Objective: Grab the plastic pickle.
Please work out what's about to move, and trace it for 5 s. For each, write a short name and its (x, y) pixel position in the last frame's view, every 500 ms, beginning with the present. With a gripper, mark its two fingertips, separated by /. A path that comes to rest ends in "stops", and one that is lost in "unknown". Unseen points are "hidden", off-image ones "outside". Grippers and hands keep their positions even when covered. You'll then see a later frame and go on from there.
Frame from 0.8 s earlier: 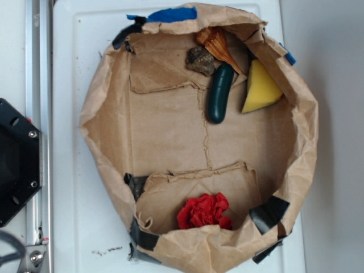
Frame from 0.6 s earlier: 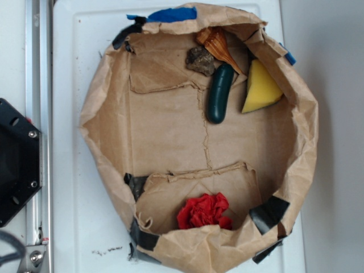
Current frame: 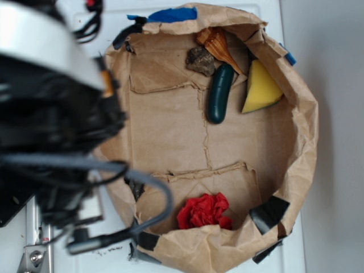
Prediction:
black robot gripper: (88, 202)/(68, 122) (130, 170)/(92, 101) (157, 149)/(113, 87) (191, 122)/(144, 77) (213, 119)/(169, 77) (227, 122)/(186, 80) (230, 127)/(191, 84) (233, 131)/(195, 88) (234, 128)/(199, 89) (237, 122)/(208, 92) (240, 115)/(218, 96)

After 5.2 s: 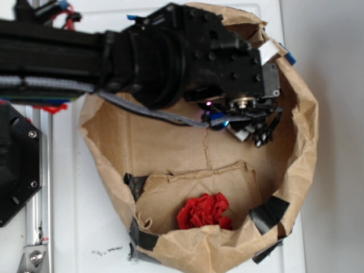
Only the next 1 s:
black robot gripper: (234, 125)/(215, 105) (186, 154)/(179, 126) (146, 177)/(151, 146)

